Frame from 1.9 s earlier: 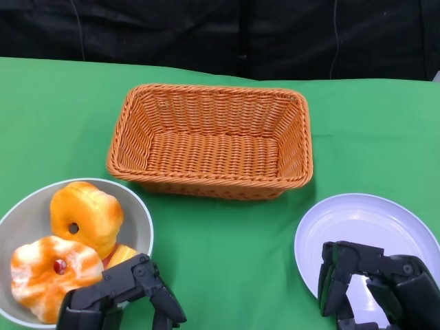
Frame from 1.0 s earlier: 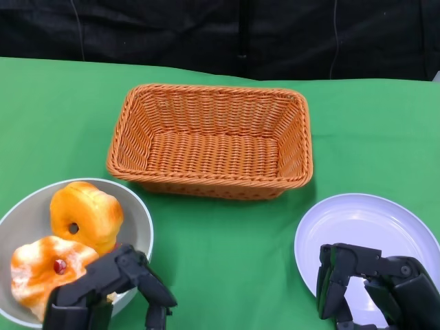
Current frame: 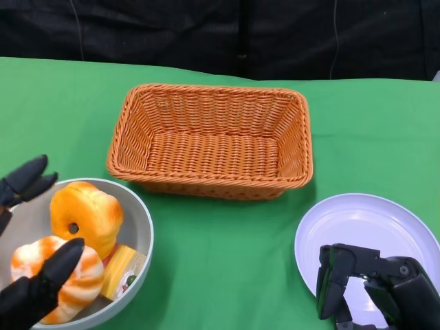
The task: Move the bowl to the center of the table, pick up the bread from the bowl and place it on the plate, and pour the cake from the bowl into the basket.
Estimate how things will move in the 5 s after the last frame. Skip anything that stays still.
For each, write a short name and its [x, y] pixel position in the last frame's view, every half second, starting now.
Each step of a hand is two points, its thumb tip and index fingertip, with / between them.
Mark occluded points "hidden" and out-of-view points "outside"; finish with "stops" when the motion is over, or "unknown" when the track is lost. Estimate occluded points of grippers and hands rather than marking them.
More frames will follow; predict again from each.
grey bowl: [71, 255] [71, 255] [71, 255] [71, 255] [71, 255] [71, 255] [71, 255] [78, 257] [86, 259] [95, 261] [93, 261]
yellow ring bread: [86, 220] [86, 220] [86, 220] [86, 220] [86, 220] [86, 220] [86, 220] [86, 222] [85, 225] [87, 227] [86, 229]
orange and white striped bread: [57, 279] [57, 279] [57, 279] [57, 279] [57, 279] [57, 279] [60, 280] [75, 280] [92, 280] [105, 281] [102, 287]
yellow cake slice: [122, 272] [122, 272] [122, 272] [122, 272] [122, 272] [122, 272] [122, 272] [130, 269] [140, 266] [149, 262] [148, 262]
left robot hand: [82, 240]/[46, 157] [42, 224]/[13, 165] [19, 215]/[0, 173] [7, 220]/[0, 184] outside outside [18, 234]/[1, 202] [34, 235]/[14, 202] [53, 237]/[31, 202] [64, 236]/[39, 203] [45, 233]/[15, 207]

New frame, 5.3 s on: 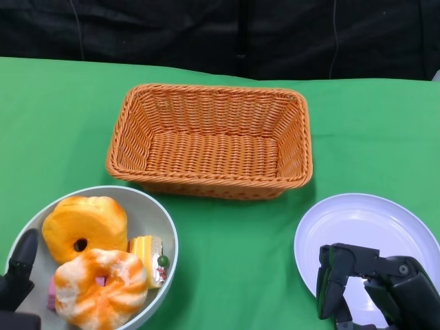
grey bowl: [92, 261] [99, 260] [105, 259] [117, 257] [146, 255] [168, 253] [199, 253] [214, 254] [218, 254] stops
yellow ring bread: [85, 230] [90, 229] [95, 228] [104, 226] [130, 223] [151, 221] [184, 218] [199, 219] [204, 219] stops
orange and white striped bread: [100, 290] [107, 288] [113, 287] [124, 285] [154, 280] [175, 277] [203, 279] [219, 279] [223, 280] stops
yellow cake slice: [148, 262] [152, 260] [157, 259] [165, 256] [192, 251] [212, 249] [242, 254] [257, 255] [261, 255] stops
purple cake slice: [76, 294] [81, 293] [86, 292] [96, 290] [124, 287] [146, 283] [174, 279] [188, 280] [192, 280] stops
left robot hand: [34, 230]/[0, 210] [34, 234]/[9, 211] [34, 239]/[17, 213] [40, 242]/[31, 214] [71, 242]/[65, 212] [98, 233]/[88, 207] [133, 229]/[122, 202] [152, 232]/[139, 204] [157, 234]/[143, 204] [157, 236]/[141, 202] [156, 237]/[139, 201]
right robot hand: [338, 298]/[323, 318] [338, 298]/[323, 318] [338, 298]/[324, 319] [338, 298]/[324, 319] [338, 298]/[323, 318] [335, 293]/[320, 313] [332, 288]/[313, 303] [313, 285]/[290, 260] [276, 285]/[251, 214] [246, 268]/[219, 197] [217, 251]/[187, 181]

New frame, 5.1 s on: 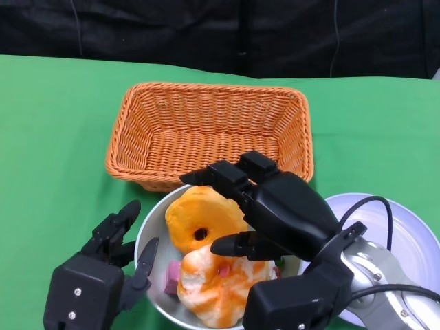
grey bowl: [218, 254] [219, 255] [219, 255] [219, 258] [220, 260] stops
yellow ring bread: [207, 220] [208, 221] [208, 221] [208, 228] [208, 235] [209, 241] [210, 240] [249, 220] [288, 201] [327, 181] [359, 191]
orange and white striped bread: [223, 283] [223, 283] [224, 283] [226, 286] [228, 289] stops
yellow cake slice: [261, 256] [262, 258] [262, 258] [263, 261] [264, 263] stops
purple cake slice: [192, 280] [192, 280] [192, 280] [194, 286] [195, 291] [196, 296] stops
right robot hand: [211, 247]/[180, 178] [221, 246]/[190, 184] [221, 245]/[192, 187] [218, 242]/[193, 198] [216, 238]/[194, 209] [216, 235]/[197, 219] [223, 237]/[207, 226] [265, 215]/[250, 201] [307, 193]/[294, 177] [349, 171]/[338, 152] [376, 178]/[360, 159]

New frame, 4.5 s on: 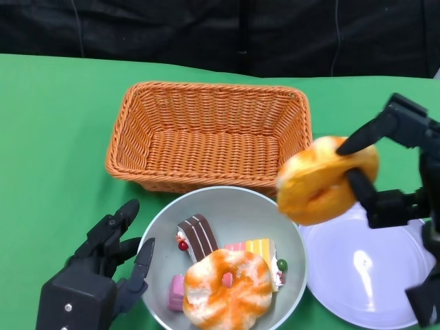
yellow ring bread: [327, 181] [359, 191] [374, 209] [368, 217] [363, 217] stops
left robot hand: [153, 238]/[137, 199] [152, 239]/[136, 200] [152, 241]/[137, 202] [155, 243]/[139, 204] [154, 243]/[139, 203] [153, 243]/[137, 202] [154, 243]/[137, 203] [158, 237]/[142, 198] [162, 234]/[146, 196] [164, 232]/[148, 194] [163, 231]/[146, 193]
right robot hand: [349, 171]/[338, 152] [376, 178]/[360, 159] [383, 195]/[364, 176] [376, 215]/[358, 175] [367, 217]/[353, 154] [353, 214]/[346, 134] [316, 237]/[298, 144] [280, 287]/[232, 205] [274, 310]/[213, 245] [282, 314]/[220, 262] [270, 317]/[214, 270]

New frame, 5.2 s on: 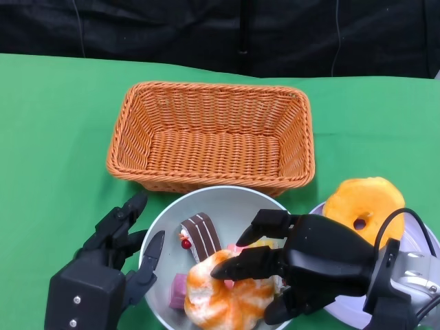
orange and white striped bread: [230, 292] [234, 296] [240, 293] [246, 260] [260, 214] [312, 172] [356, 197] [369, 248] [347, 251] [339, 247] [338, 247]
left robot hand: [163, 230]/[145, 192] [162, 228]/[144, 189] [163, 227]/[144, 188] [161, 227]/[144, 188] [158, 228]/[141, 190] [156, 228]/[139, 192] [155, 227]/[139, 189] [154, 227]/[137, 189] [153, 229]/[137, 191] [153, 229]/[137, 191] [149, 230]/[133, 189]
right robot hand: [265, 318]/[211, 274] [253, 306]/[227, 301] [250, 292]/[238, 306] [265, 256]/[255, 273] [295, 215]/[283, 229] [351, 178]/[339, 190] [384, 197]/[372, 208] [381, 237]/[368, 251] [370, 262]/[341, 225] [364, 259]/[336, 186] [345, 238]/[325, 162]

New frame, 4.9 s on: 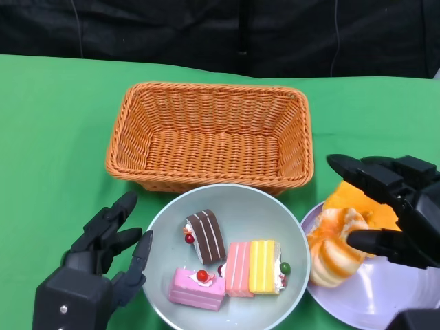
orange and white striped bread: [338, 247] [338, 247] [338, 247] [353, 254] stops
left robot hand: [151, 230]/[135, 192] [141, 227]/[124, 176] [133, 226]/[118, 168] [141, 255]/[141, 181] [142, 291]/[173, 220] [142, 321]/[200, 259] [150, 324]/[205, 279] [157, 328]/[209, 299] [162, 329]/[211, 317] [160, 329]/[204, 327] [158, 329]/[199, 327]
right robot hand: [347, 239]/[327, 158] [334, 233]/[315, 178] [330, 229]/[313, 182] [327, 223]/[315, 181] [338, 221]/[326, 197] [349, 220]/[336, 214] [349, 220]/[336, 217] [348, 221]/[336, 220] stops

